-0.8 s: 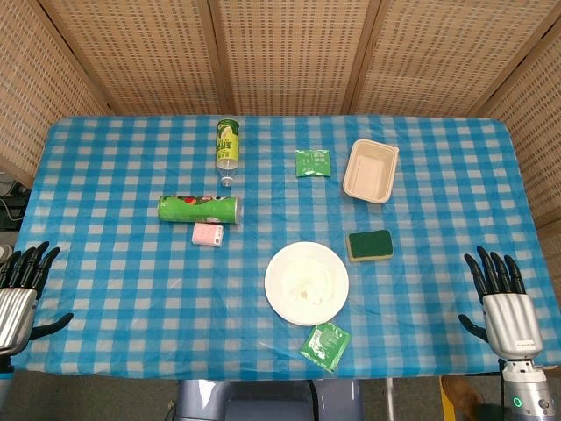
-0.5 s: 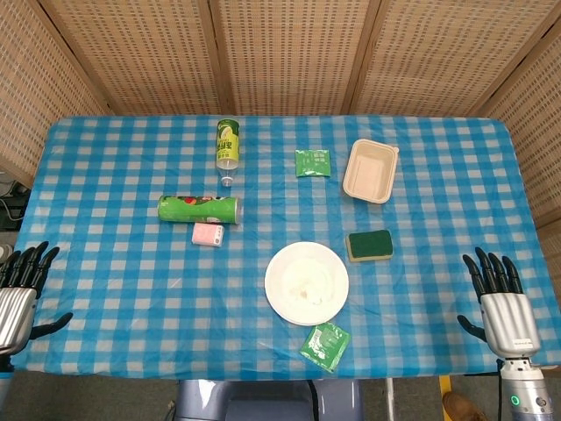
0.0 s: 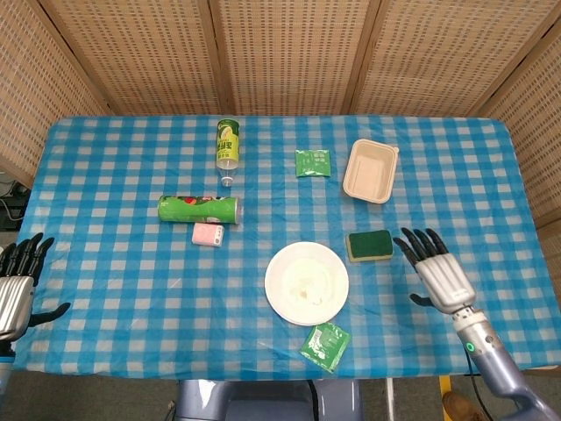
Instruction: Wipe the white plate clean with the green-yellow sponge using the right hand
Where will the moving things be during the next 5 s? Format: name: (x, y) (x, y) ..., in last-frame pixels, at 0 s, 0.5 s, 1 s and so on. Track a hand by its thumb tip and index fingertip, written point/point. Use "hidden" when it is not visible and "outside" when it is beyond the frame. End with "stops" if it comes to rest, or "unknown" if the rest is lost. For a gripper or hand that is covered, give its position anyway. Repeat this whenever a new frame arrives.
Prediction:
green-yellow sponge: (369, 246) (369, 246) (369, 246) (366, 244) (337, 262) (307, 280) (298, 290) (299, 296) (300, 299) (299, 294) (304, 301)
right robot hand: (410, 296)/(394, 239) (358, 267)/(333, 225) (361, 264)/(340, 231) (355, 258)/(342, 233) (324, 274)/(317, 249) (294, 293)/(287, 269) (286, 304)/(278, 281) (287, 310)/(280, 290) (287, 313)/(280, 292) (286, 308)/(280, 287) (291, 315)/(285, 295)

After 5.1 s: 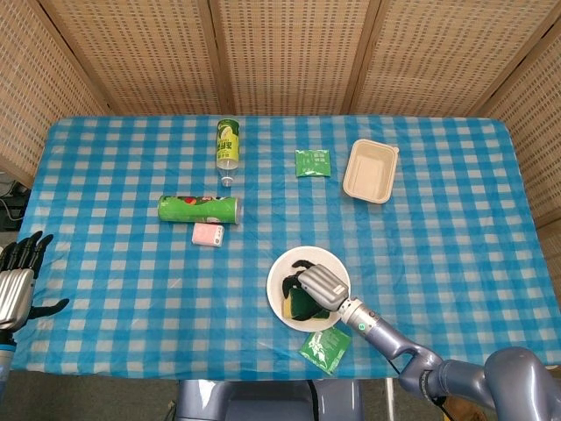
green-yellow sponge: (305, 303) (300, 298) (291, 297) (291, 304) (291, 304) (279, 298) (277, 296) (280, 298) (280, 291) (286, 290) (285, 290)
white plate: (309, 289) (303, 288) (302, 288) (305, 290) (307, 289) (298, 283) (296, 282) (302, 282) (302, 279) stops
right robot hand: (293, 318)/(286, 297) (287, 312)/(282, 291) (276, 309)/(273, 287) (275, 317)/(271, 295) (275, 316)/(271, 295) (263, 309)/(261, 288) (260, 306)/(260, 286) (262, 308)/(261, 288) (263, 300)/(262, 280) stops

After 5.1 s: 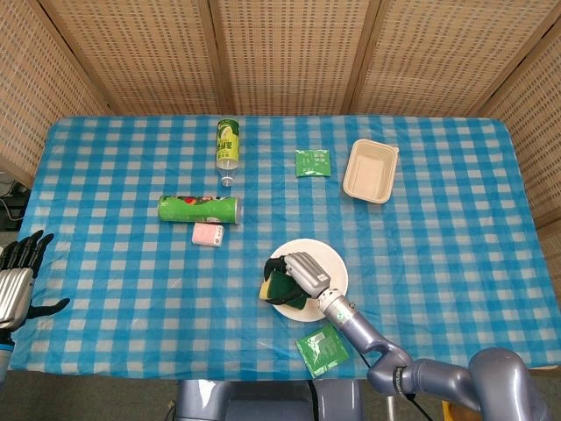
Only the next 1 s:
green-yellow sponge: (284, 289) (311, 261) (355, 257)
right robot hand: (266, 301)/(266, 280) (292, 271)/(295, 249) (337, 267)/(337, 246)

